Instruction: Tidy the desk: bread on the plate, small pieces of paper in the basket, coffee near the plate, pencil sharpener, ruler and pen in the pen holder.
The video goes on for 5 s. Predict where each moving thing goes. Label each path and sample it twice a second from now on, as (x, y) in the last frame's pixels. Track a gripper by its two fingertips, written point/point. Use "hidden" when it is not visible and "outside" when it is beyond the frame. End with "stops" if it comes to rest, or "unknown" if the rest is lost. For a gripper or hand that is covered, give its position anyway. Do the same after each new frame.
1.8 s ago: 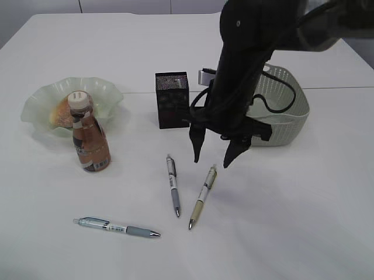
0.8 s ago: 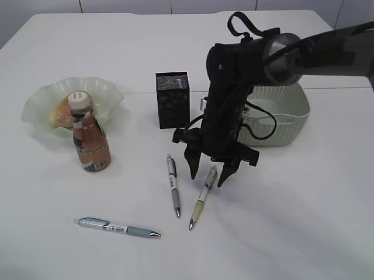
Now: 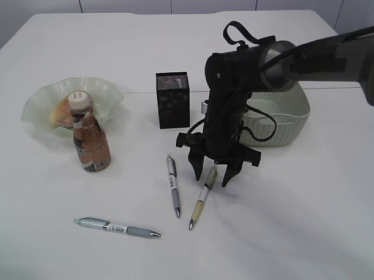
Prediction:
pen with yellow grip: (203, 197) (203, 197) (204, 198) (204, 190) (203, 183) (187, 94) (187, 46) (183, 54) (181, 54) (174, 85) (171, 101)
robot's right gripper: (200, 177)/(222, 183) (198, 181)/(220, 187) (206, 183)/(211, 184) (206, 183)/(208, 183) (203, 167)/(205, 167) (188, 78)/(190, 78) (191, 19)/(192, 20) (189, 42)/(190, 42) (187, 38)/(188, 39) (184, 41)/(191, 43) (173, 49)/(181, 52)

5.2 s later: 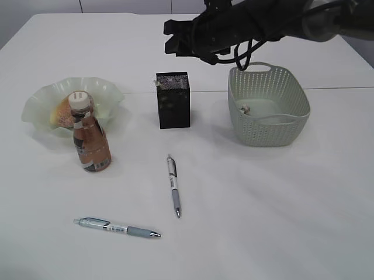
robot's right gripper: (169, 48)/(177, 51) (181, 51)/(192, 52) (166, 90)/(180, 88) (144, 136)/(166, 135) (146, 157)/(169, 156) (154, 168)/(175, 167) (153, 171)/(174, 170) (155, 173)/(175, 172) (154, 173)/(175, 172) (156, 177)/(176, 175) (160, 183)/(177, 182)

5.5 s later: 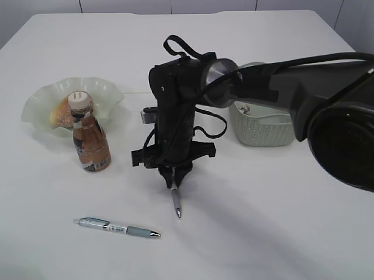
pen with grey grip: (174, 186) (176, 180) (164, 136) (174, 68) (183, 1) (182, 18) (180, 30) (179, 39) (178, 51) (168, 84) (168, 90)
robot's right gripper: (171, 183)/(176, 182) (173, 179)/(177, 178) (161, 131)/(164, 130) (177, 39)/(181, 39) outside (197, 6)/(200, 7) (179, 21)/(182, 22) (180, 35)/(182, 36) (178, 51)/(181, 52) (174, 53)/(182, 55) (168, 44)/(177, 46)

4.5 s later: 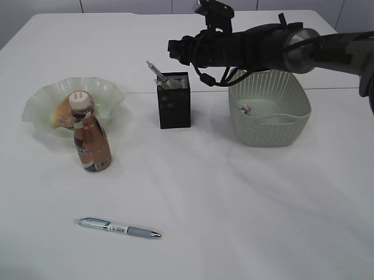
robot's right gripper: (174, 53)/(182, 55) (168, 41)/(177, 43) (170, 27)/(181, 28) (135, 64)/(147, 60) (96, 149)/(108, 139) (90, 212)/(103, 197) (100, 221)/(109, 206) (95, 227)/(103, 212) (102, 236)/(109, 221) stops

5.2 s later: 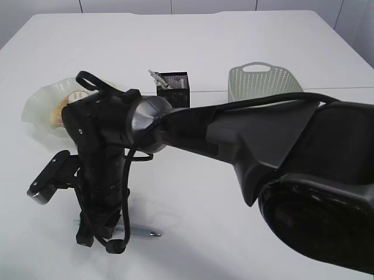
light blue pen: (117, 228) (116, 229) (105, 212) (117, 145) (134, 97) (156, 64) (178, 30) (178, 26) (177, 35) (174, 53) (169, 93)
robot's right gripper: (103, 235)/(109, 223) (105, 231)/(107, 227) (96, 213)/(98, 209) (92, 148)/(95, 145) (138, 80)/(141, 79) (176, 33)/(178, 33) (177, 19)/(179, 19) (177, 15)/(179, 15) (176, 27)/(178, 27) (173, 48)/(175, 48) (169, 51)/(178, 49)

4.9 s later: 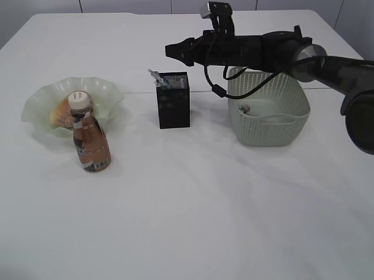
robot's right gripper: (169, 51)/(178, 49) (180, 39)/(191, 41) (201, 33)/(217, 35) (221, 10)/(240, 10) (272, 66)/(294, 62) (335, 111)/(359, 104) (368, 132)/outside outside outside stops

